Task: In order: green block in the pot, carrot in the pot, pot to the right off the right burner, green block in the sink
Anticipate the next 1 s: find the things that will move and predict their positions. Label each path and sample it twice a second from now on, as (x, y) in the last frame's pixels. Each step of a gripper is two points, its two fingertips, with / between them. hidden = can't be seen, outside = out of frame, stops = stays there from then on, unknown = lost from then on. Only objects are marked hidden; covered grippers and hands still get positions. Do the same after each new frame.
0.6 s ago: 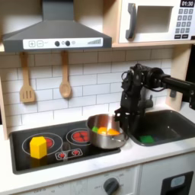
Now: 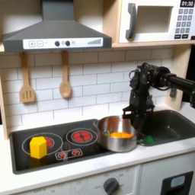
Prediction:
gripper: (135, 127)/(135, 127) (136, 125)/(137, 124) (129, 116)/(140, 115)

